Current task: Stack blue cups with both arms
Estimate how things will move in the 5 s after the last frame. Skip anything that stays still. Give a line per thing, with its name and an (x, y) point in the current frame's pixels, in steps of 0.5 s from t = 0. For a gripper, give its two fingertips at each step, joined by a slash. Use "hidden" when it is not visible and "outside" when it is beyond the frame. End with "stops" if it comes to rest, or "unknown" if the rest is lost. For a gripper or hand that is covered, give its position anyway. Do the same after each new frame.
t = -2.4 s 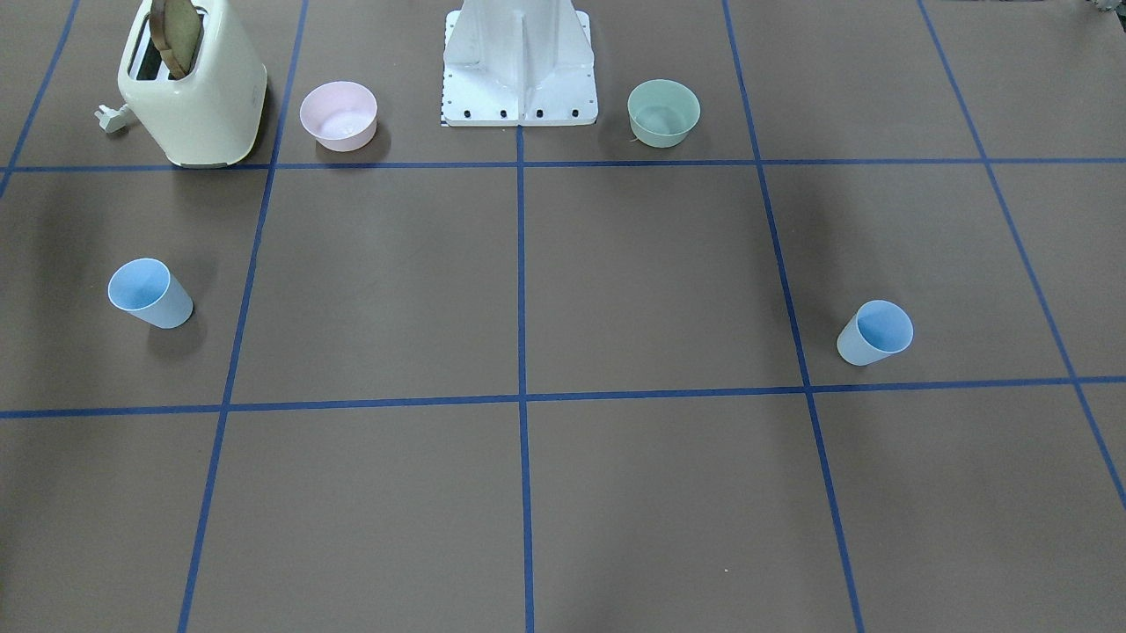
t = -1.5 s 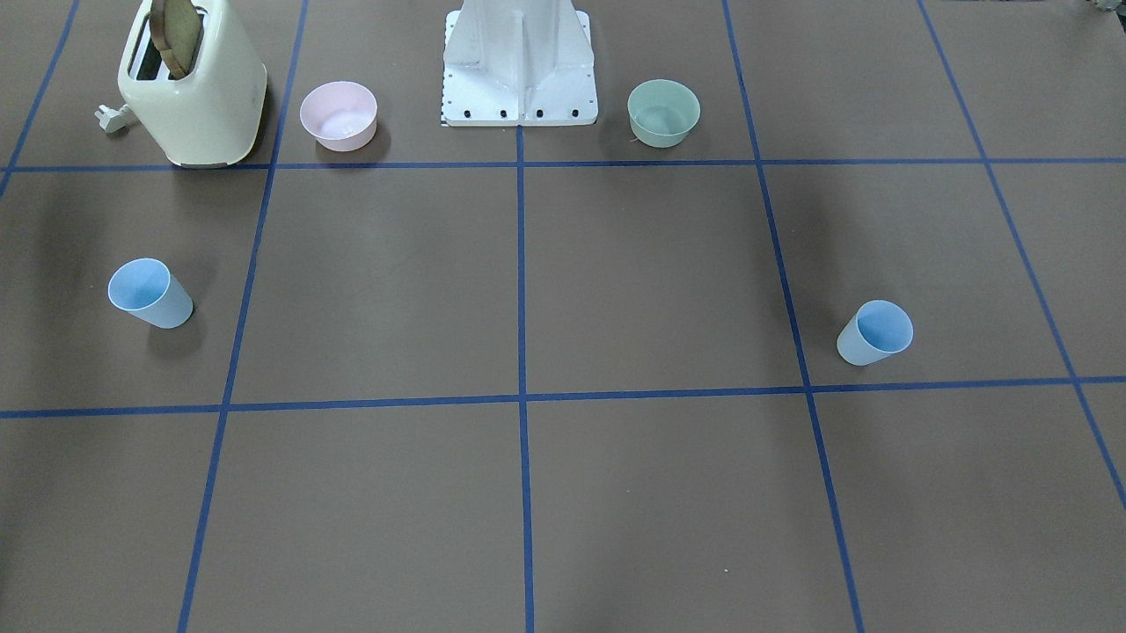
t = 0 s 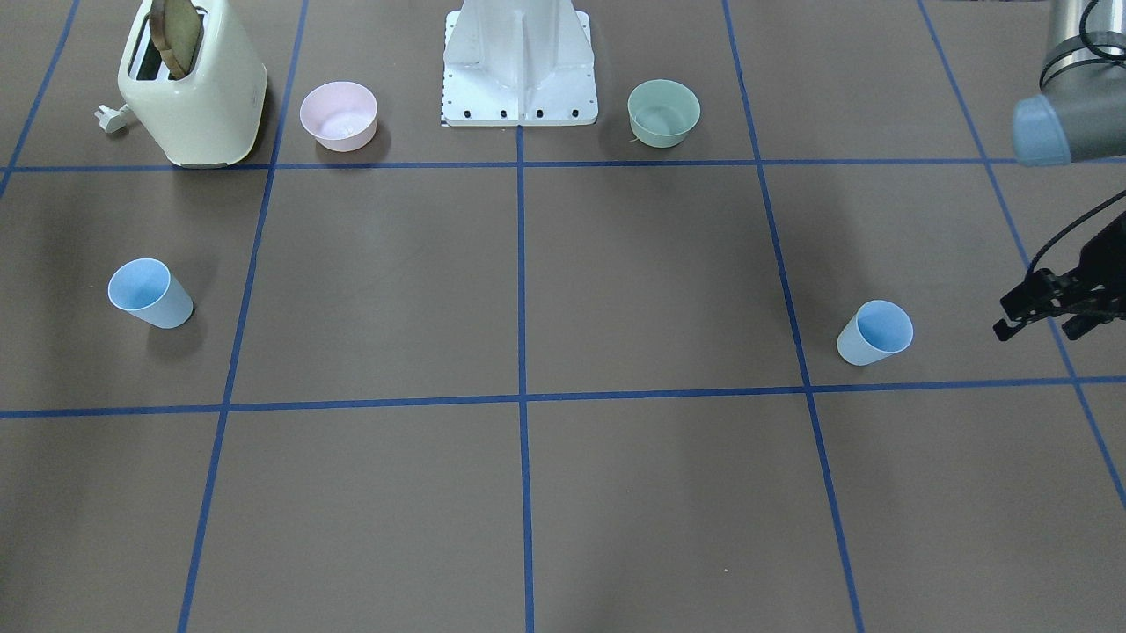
light blue cup: (874, 332) (874, 332) (874, 332) (875, 332) (875, 330) (876, 329) (853, 321) (815, 307) (778, 293) (714, 282) (662, 277)
robot's left gripper: (1066, 335)/(1001, 334) (975, 334)/(912, 332) (938, 326)/(877, 322) (938, 325)/(880, 322) (924, 329)/(888, 327) (911, 329)/(898, 328) (901, 325)/(898, 325) (875, 311)/(872, 310) (828, 290)/(826, 290) (738, 274)/(735, 274) (673, 262)/(670, 263)
robot's right gripper: outside outside outside outside outside outside outside outside outside (68, 296)/outside (97, 282)/(26, 294)

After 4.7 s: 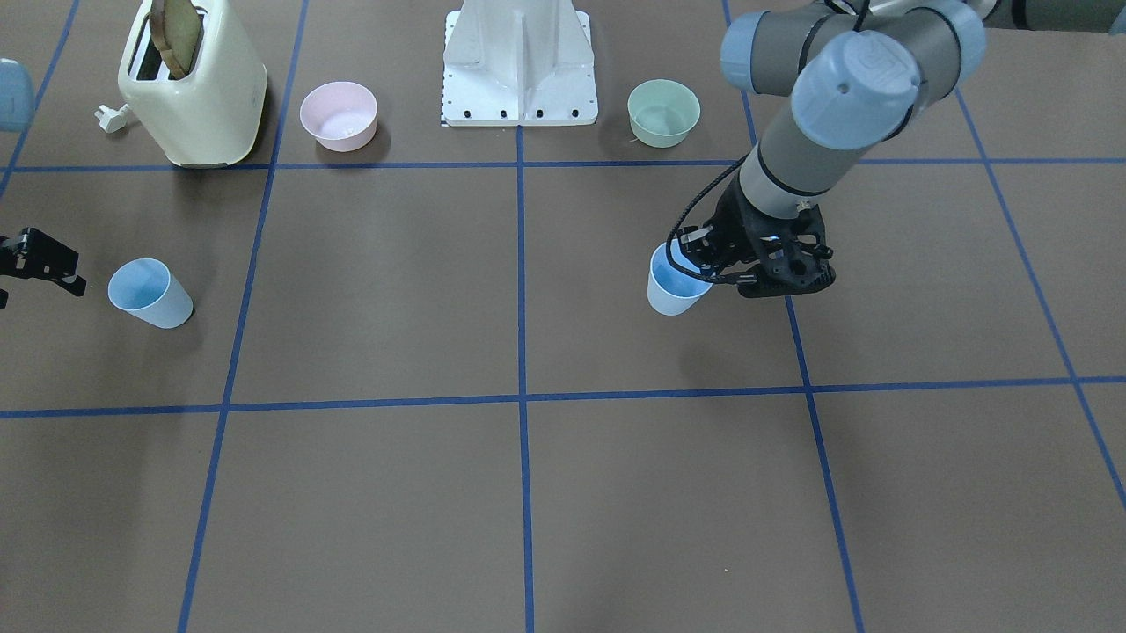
light blue cup: (679, 278) (649, 275) (619, 273) (589, 271) (576, 271) (563, 272) (546, 275) (525, 281) (521, 279) stops
light blue cup: (150, 294) (150, 294) (150, 294) (150, 294) (155, 294) (160, 295) (172, 296) (191, 297) (195, 297) stops
robot's left gripper: (707, 270)/(704, 271) (652, 256)/(649, 256) (627, 256)/(625, 256) (619, 262)/(617, 262) (619, 263)/(616, 263) (606, 259)/(603, 259) (572, 268)/(570, 268) (556, 271)/(554, 271) (553, 268)/(550, 268) stops
robot's right gripper: (82, 290)/(10, 301) (112, 277)/(43, 290) (141, 275)/(73, 288) (149, 280)/(89, 292) (136, 287)/(119, 290) (134, 289)/(131, 290) (144, 301)/(141, 301) (164, 297)/(162, 297) stops

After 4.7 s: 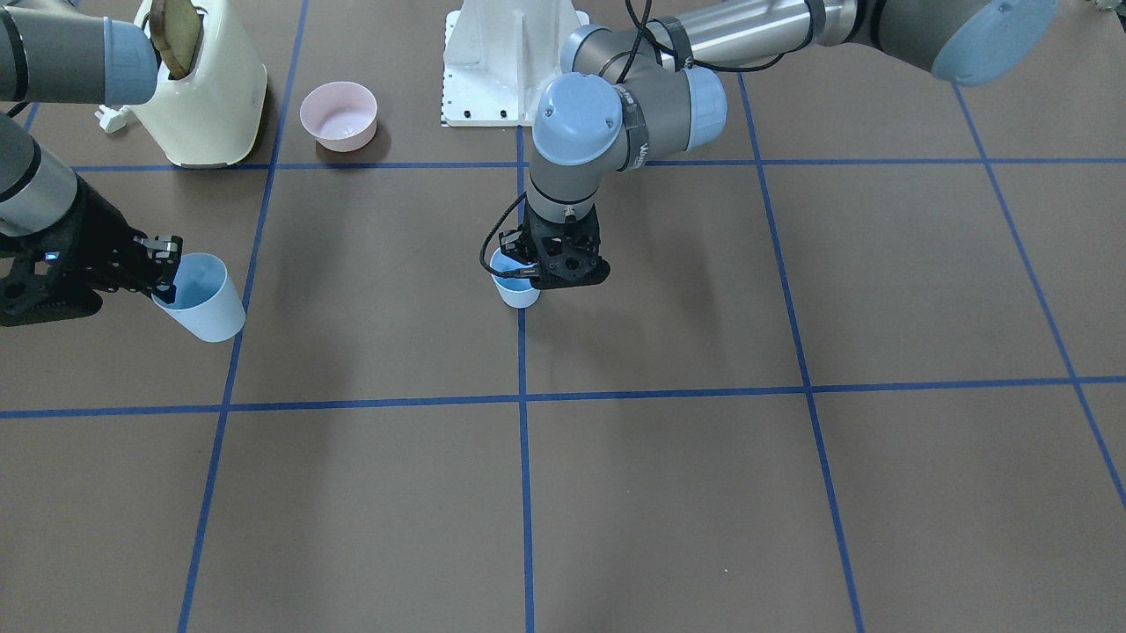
light blue cup: (201, 297) (203, 297) (235, 289) (316, 268) (398, 248) (447, 239) (481, 237) (515, 234) (509, 243) stops
robot's left gripper: (546, 267)/(544, 267) (545, 268)/(541, 268) (566, 263)/(522, 264) (652, 265)/(588, 262) (781, 271)/(714, 262) (869, 278)/(802, 264) (888, 279)/(822, 263) stops
robot's right gripper: (172, 297)/(169, 297) (174, 297)/(171, 298) (184, 298)/(181, 298) (251, 286)/(248, 286) (362, 251)/(359, 251) (452, 217)/(450, 217) (476, 218)/(473, 218) (490, 228)/(488, 228) (484, 238)/(481, 238) stops

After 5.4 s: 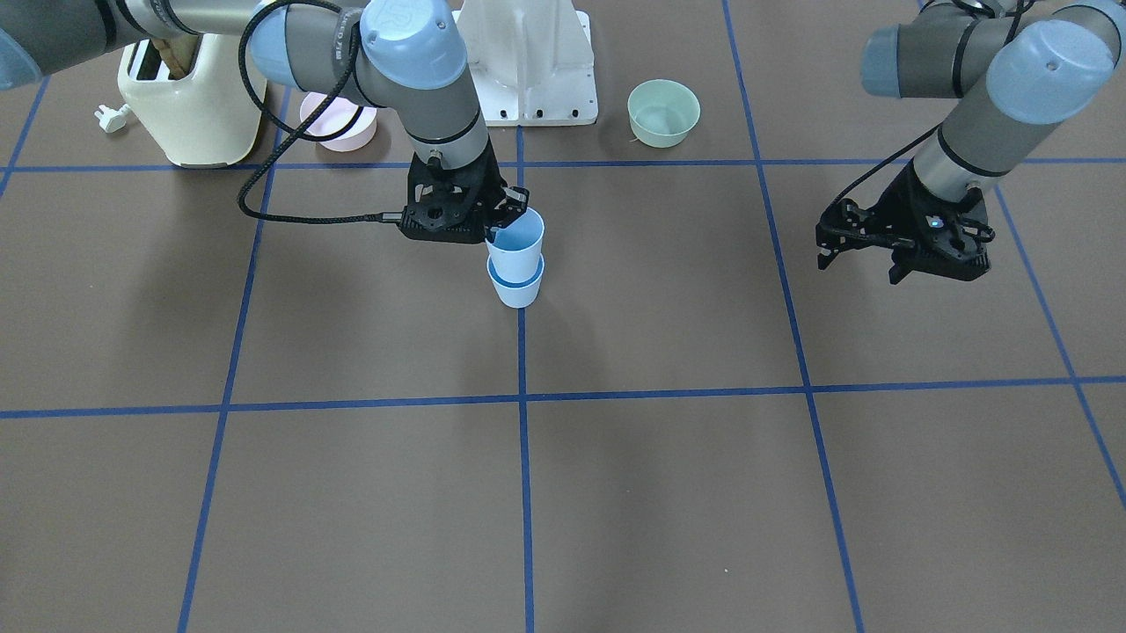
light blue cup: (515, 244) (514, 246) (515, 259) stops
robot's left gripper: (888, 278)/(822, 264) (887, 279)/(822, 264) (886, 279)/(821, 264) (886, 278)/(821, 264) (884, 278)/(819, 264) (922, 285)/(854, 269) (1044, 300)/(971, 280) (1114, 305)/(1039, 287) (1124, 302)/(1051, 285) stops
robot's right gripper: (490, 239)/(488, 239) (489, 241)/(487, 241) (489, 248)/(480, 247) (505, 258)/(457, 256) (488, 276)/(422, 274) (322, 334)/(244, 344) (86, 385)/outside outside outside outside outside

